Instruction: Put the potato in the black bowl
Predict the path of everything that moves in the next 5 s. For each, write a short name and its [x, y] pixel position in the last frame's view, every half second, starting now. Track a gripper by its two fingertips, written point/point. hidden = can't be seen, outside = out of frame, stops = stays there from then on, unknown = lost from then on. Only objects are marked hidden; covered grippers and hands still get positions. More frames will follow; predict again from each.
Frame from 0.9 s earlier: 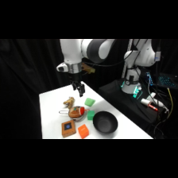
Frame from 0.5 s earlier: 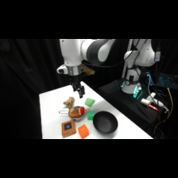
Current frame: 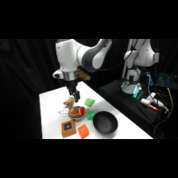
brown plush potato with red hat: [76, 112] [76, 112] [76, 112] [76, 111] [74, 107] [76, 103] [85, 103] [97, 108] [106, 114] [107, 119] [105, 123]
gripper: [71, 95]/[77, 102] [70, 101]/[75, 108] [72, 107]/[76, 115] [73, 111]/[76, 115] [73, 108]/[74, 110] [72, 100]/[73, 101] [83, 102]/[84, 103] [95, 107]/[96, 107] [106, 113]/[108, 114] [102, 115]/[110, 119] [97, 112]/[111, 118]

